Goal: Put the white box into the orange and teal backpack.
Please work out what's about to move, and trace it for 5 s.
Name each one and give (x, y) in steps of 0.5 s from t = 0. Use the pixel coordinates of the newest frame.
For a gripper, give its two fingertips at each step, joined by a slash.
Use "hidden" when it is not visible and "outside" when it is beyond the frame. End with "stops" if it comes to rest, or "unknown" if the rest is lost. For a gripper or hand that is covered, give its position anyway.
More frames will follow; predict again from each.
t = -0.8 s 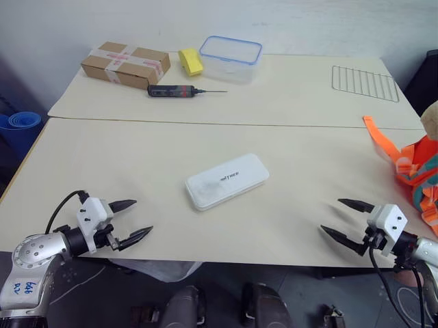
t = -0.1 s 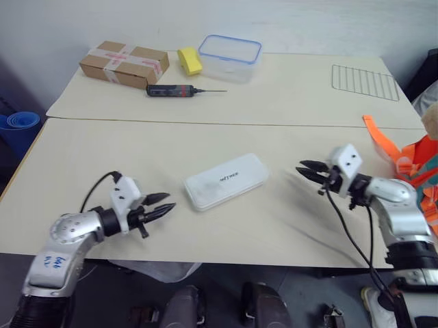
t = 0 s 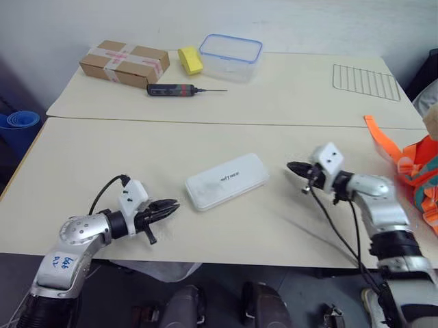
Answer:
white plastic box: (227, 181) (231, 186) (231, 190) (230, 191) (229, 191) (226, 191) (228, 194) (238, 206) (245, 219) (240, 210) (204, 197)
orange and teal backpack: (424, 172) (424, 172) (424, 172) (424, 172) (424, 172) (424, 172) (424, 172) (424, 172) (423, 169) (422, 170) (369, 154)
plush bear zipper charm: (432, 121) (432, 121) (432, 121) (432, 121) (434, 124) (435, 127) (435, 127) (434, 125) (428, 116) (430, 111) (322, 122)
left gripper: (177, 200)/(180, 204) (189, 192)/(191, 195) (194, 195)/(196, 197) (190, 190)/(190, 192) (196, 180)/(191, 187) (209, 179)/(202, 188) (217, 188)/(212, 194) (222, 206)/(219, 206) (225, 223)/(223, 214) (221, 216)/(218, 207) (189, 203)/(187, 195)
right gripper: (287, 163)/(287, 165) (279, 179)/(278, 182) (283, 196)/(282, 198) (286, 201)/(285, 203) (277, 193)/(277, 195) (270, 187)/(269, 189) (284, 190)/(280, 196) (359, 208)/(349, 217) outside (424, 138)/(405, 141) (334, 158)/(312, 166)

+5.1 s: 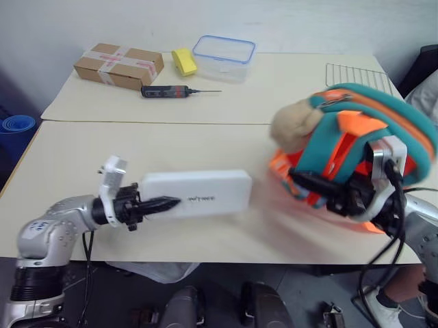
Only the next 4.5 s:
white plastic box: (196, 194) (172, 139) (235, 139) (304, 149) hidden hidden hidden hidden hidden hidden
orange and teal backpack: (356, 150) (326, 169) (331, 168) (335, 171) (333, 165) (330, 159) (327, 157) (323, 157) (323, 162) (322, 166)
plush bear zipper charm: (295, 125) (291, 168) (294, 166) (296, 171) (286, 164) (286, 156) (294, 153) (243, 130) (231, 172) (227, 184)
left gripper: (181, 200)/(179, 193) (157, 150)/(157, 145) (213, 147)/(211, 142) (286, 157)/(284, 150) (304, 154)/(303, 148) (257, 175)/(261, 141) (280, 166)/(276, 138) (236, 134)/(232, 119) (225, 178)/(224, 165) (173, 233)/(170, 207)
right gripper: (311, 163)/(289, 172) (324, 195)/(314, 212) (318, 197)/(308, 213) (317, 200)/(307, 216) (311, 191)/(300, 206) (308, 183)/(297, 196) (308, 179)/(296, 192) (311, 178)/(301, 190) (314, 178)/(305, 188) (368, 200)/(351, 226)

